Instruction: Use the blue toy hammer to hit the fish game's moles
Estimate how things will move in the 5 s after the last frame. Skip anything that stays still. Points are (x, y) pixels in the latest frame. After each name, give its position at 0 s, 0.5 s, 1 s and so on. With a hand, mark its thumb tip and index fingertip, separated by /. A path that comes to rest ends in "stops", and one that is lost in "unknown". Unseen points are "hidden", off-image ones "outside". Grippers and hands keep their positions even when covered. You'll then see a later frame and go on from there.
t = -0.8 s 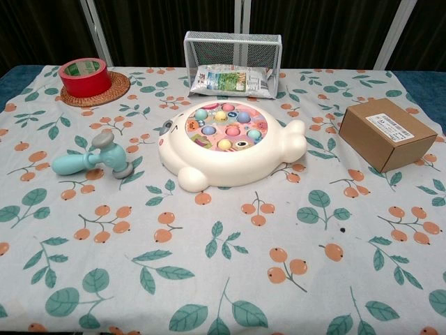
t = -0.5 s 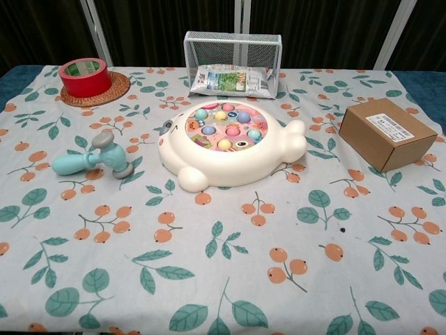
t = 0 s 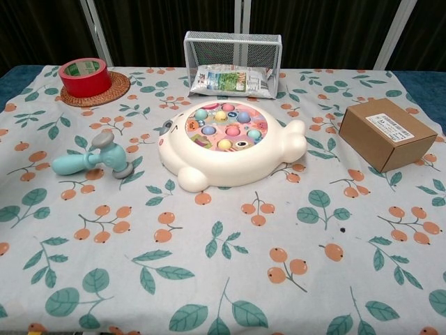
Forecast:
blue toy hammer: (97, 158) (97, 158) (97, 158) (97, 158) (97, 159) (98, 152) (112, 123) (140, 95) (177, 84) (183, 91) (183, 88)
five-fingered robot hand: outside (82, 173)/(111, 136) (91, 172)/(107, 137) (97, 171)/(108, 137) (99, 166)/(108, 138) (101, 158)/(110, 132) (117, 129)/(127, 102) (145, 101)/(155, 74) (182, 89)/(191, 65) (190, 97)/(203, 74) (191, 94)/(204, 70)

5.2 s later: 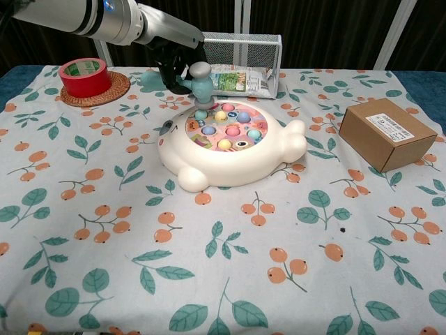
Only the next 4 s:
blue toy hammer: (183, 84) (185, 84) (184, 92) (171, 83) (121, 110) (114, 131) (118, 135) stops
five-fingered robot hand: (191, 91)/(206, 68) (192, 91)/(208, 70) (191, 99)/(208, 79) (180, 91)/(194, 66) (129, 117)/(140, 92) (121, 137)/(132, 114) (122, 143)/(135, 121) (118, 148)/(140, 123) outside

